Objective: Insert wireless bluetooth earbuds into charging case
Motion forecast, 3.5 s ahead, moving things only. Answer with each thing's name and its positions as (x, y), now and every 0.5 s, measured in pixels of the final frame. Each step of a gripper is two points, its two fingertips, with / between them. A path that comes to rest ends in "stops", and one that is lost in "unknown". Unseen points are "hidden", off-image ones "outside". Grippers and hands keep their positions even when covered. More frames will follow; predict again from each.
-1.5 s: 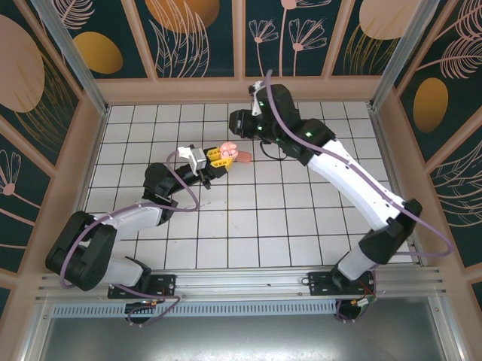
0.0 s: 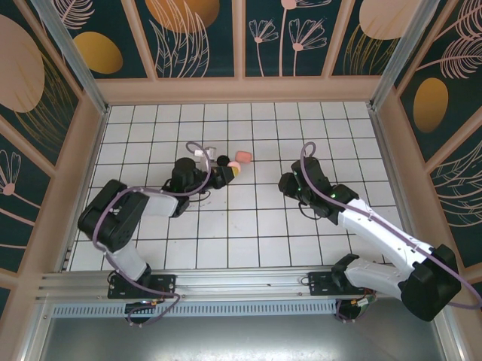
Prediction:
round pink earbud charging case: (234, 168) (239, 170) (243, 171) stops
robot's left gripper: (235, 170)/(237, 170) (241, 171)/(244, 169) (237, 173)/(251, 166) (213, 155)/(234, 150) (152, 153)/(181, 152) (131, 168)/(159, 163) (129, 166)/(156, 163) (130, 162)/(157, 159)
robot's right gripper: (283, 180)/(291, 182) (284, 178)/(293, 180) (282, 170)/(295, 174) (301, 153)/(328, 161) (344, 160)/(370, 172) (339, 163)/(365, 173) (331, 165)/(356, 170) (328, 163)/(354, 166)

